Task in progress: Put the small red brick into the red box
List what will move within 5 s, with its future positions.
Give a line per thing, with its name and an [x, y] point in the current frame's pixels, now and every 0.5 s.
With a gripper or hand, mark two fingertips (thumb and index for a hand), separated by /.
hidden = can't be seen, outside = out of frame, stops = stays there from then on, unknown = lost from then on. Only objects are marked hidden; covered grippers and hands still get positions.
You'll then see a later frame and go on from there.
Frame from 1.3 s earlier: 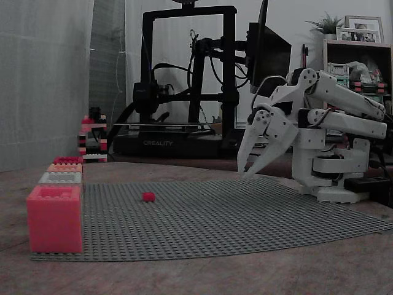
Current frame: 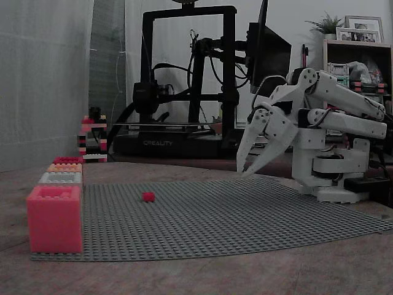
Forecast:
small red brick: [148, 197] [148, 197] [148, 197] [148, 197] [148, 197] [148, 195] [123, 169] [84, 139] [77, 148] [72, 152] hidden
human hand on the right: outside [386, 107]/[387, 101] [372, 98]/[371, 92] [363, 95]/[361, 89] [359, 96]/[358, 90] [357, 96]/[355, 91] [355, 96]/[354, 91] [350, 98]/[349, 94] [349, 100]/[347, 95] [349, 99]/[348, 94] [359, 95]/[357, 90]
human hand on the left: outside outside [326, 114]/[322, 122] [325, 118]/[321, 125] [324, 122]/[320, 128] [323, 124]/[319, 129] outside outside outside outside outside
gripper: [242, 176]/[242, 176] [223, 142]/[223, 142] [176, 168]/[170, 165] [162, 183]/[152, 180] [157, 195]/[145, 192] [156, 200]/[146, 198] [118, 163]/[112, 159] [85, 144]/[81, 139] [78, 155]/[74, 150] [73, 157]/[68, 151] [79, 135]/[76, 131]

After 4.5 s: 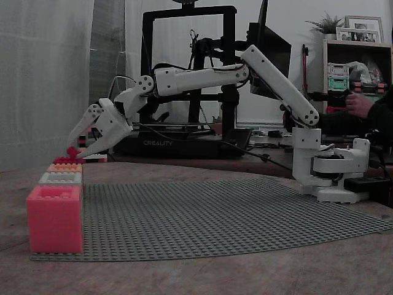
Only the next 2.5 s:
human hand on the right: [349, 100]/[347, 95] [357, 94]/[356, 89] [374, 111]/[374, 106] [388, 125]/[388, 120] [387, 128]/[387, 124] [376, 141]/[372, 136]
gripper: [73, 157]/[68, 151] [77, 141]/[73, 135] [189, 133]/[189, 133] [241, 172]/[241, 172] [243, 176]/[243, 176] [243, 176]/[243, 176]

